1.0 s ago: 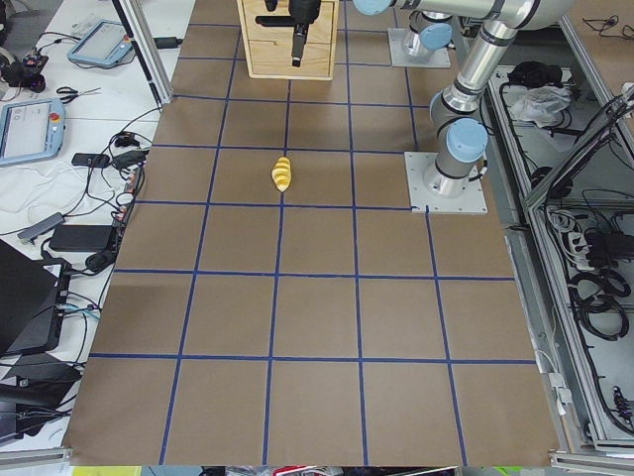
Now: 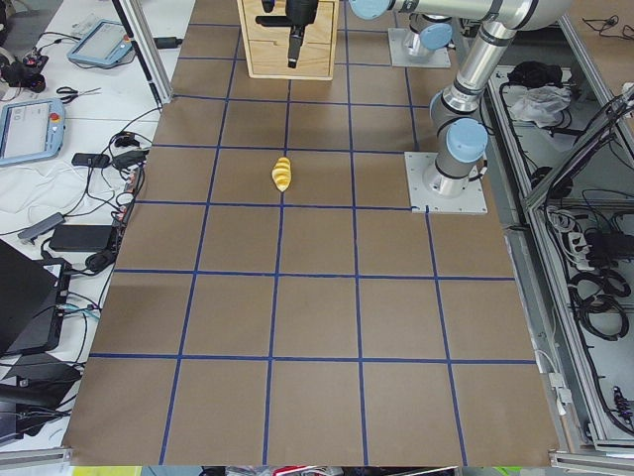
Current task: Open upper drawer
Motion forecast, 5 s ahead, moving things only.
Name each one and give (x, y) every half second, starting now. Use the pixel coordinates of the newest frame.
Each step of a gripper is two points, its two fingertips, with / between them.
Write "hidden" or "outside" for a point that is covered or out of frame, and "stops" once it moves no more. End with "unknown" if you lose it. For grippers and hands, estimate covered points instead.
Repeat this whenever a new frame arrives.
black gripper: (292, 67)/(292, 63) (292, 63)/(293, 59) (290, 54)/(292, 50) (288, 44)/(291, 41) (289, 45)/(292, 42) (289, 46)/(292, 43) (289, 47)/(292, 44) (288, 49)/(291, 45) (288, 52)/(289, 48) (287, 55)/(288, 51) (285, 62)/(286, 58)

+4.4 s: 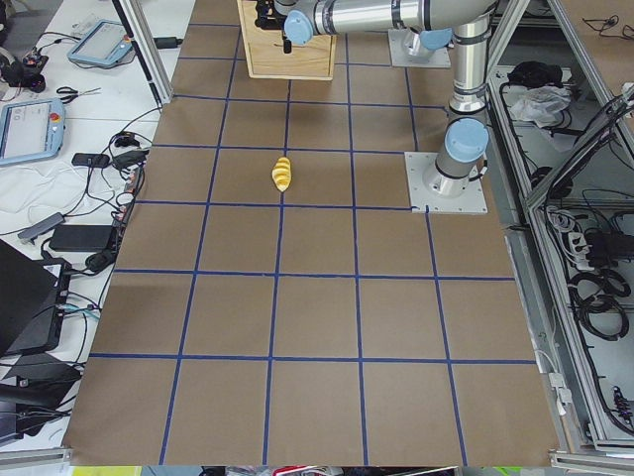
wooden drawer with black handle: (288, 10) (288, 16) (288, 22) (287, 28) (287, 32) (286, 36) (286, 39) stops
black gripper: (287, 54)/(288, 50) (285, 60)/(286, 57) (283, 67)/(284, 64) (280, 74)/(281, 71) (280, 79)/(280, 76) (278, 82)/(278, 79) (276, 86)/(277, 82) (275, 89)/(276, 85) (281, 86)/(281, 82) (286, 83)/(286, 79) (289, 79)/(289, 75)

